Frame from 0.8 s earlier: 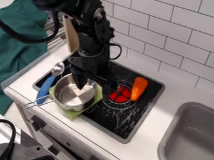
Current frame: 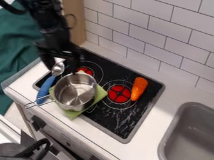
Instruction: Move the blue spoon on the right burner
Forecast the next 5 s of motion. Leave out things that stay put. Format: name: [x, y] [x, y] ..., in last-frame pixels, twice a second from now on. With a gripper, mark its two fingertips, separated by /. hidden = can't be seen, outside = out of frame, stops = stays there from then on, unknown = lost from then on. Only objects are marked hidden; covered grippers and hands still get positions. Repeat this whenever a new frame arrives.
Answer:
blue-handled spoon: [49, 83] [49, 83] [49, 83] [49, 83] [49, 83] [49, 83] [48, 83] [47, 83] [47, 84] [47, 86] [47, 88]
black robot gripper: [50, 69]/[74, 73] [34, 76]/[57, 78] [24, 81]/[46, 82] [22, 79]/[46, 80] [25, 78]/[50, 80] [33, 80]/[56, 82] [38, 77]/[59, 77] [43, 74]/[60, 74] [47, 75]/[61, 75] [47, 74]/[60, 76] [47, 72]/[58, 76]

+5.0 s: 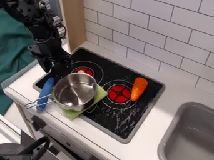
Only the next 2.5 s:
blue-handled spoon: [47, 88] [51, 73] [64, 59] [84, 36] [92, 45] [95, 59]
black robot gripper: [47, 72]/[58, 76] [52, 58]/[61, 63] [61, 45]/[73, 49] [73, 24]/[86, 30] [79, 33]/[94, 40] [82, 46]/[98, 54]

